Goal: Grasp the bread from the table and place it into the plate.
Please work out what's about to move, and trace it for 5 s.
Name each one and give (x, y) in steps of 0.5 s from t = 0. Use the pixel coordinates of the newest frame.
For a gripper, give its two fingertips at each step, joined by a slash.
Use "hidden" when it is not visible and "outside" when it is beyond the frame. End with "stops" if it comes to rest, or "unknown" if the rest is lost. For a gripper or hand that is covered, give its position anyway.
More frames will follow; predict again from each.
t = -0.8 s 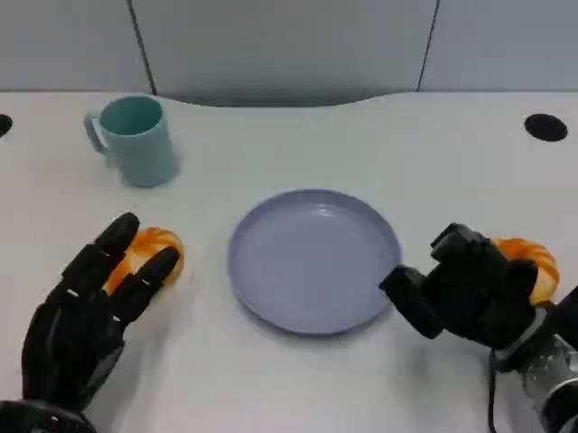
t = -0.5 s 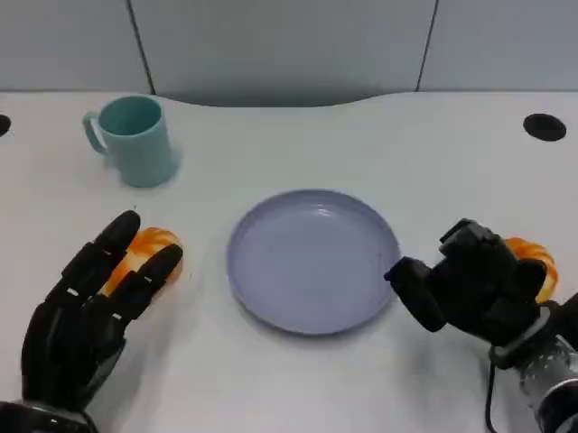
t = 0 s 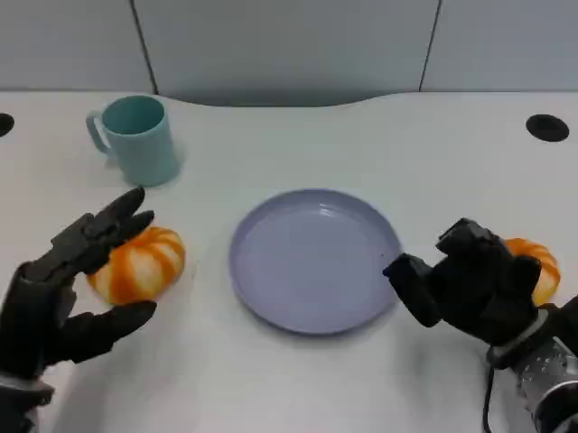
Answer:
orange striped bread roll: (137, 265) (137, 265) (137, 265) (137, 261) (154, 233) (184, 206) (266, 179) (311, 201) (348, 235) (362, 252) (359, 255)
left gripper: (152, 308)/(140, 192) (152, 257)/(125, 156) (177, 277)/(138, 192) (164, 285)/(129, 212) (169, 267)/(149, 201) (189, 247)/(181, 187) (273, 225)/(260, 159) (286, 213)/(275, 155) (281, 204)/(273, 158) (262, 209)/(244, 167) (238, 237)/(201, 193)
right gripper: (387, 270)/(443, 240) (382, 275)/(438, 242) (390, 271)/(451, 246) (390, 284)/(441, 248) (391, 280)/(443, 243) (389, 274)/(442, 238) (379, 267)/(433, 231) (372, 265)/(426, 227) (366, 265)/(420, 224) (361, 268)/(415, 225) (356, 272)/(409, 229)

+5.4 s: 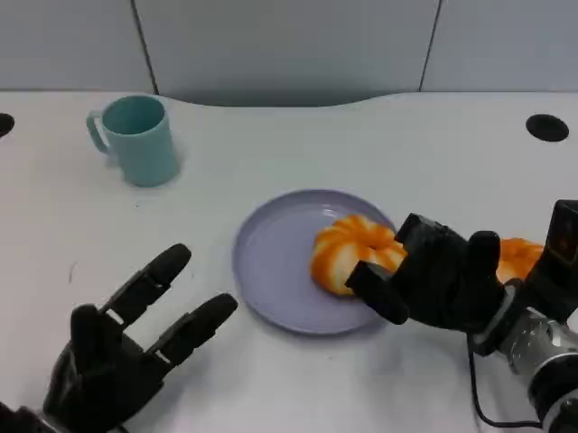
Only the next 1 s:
left gripper: (232, 301)/(184, 250) (227, 322)/(185, 268) (222, 344)/(186, 286)
right gripper: (351, 280)/(401, 234) (354, 276)/(407, 235) (356, 272)/(414, 235)

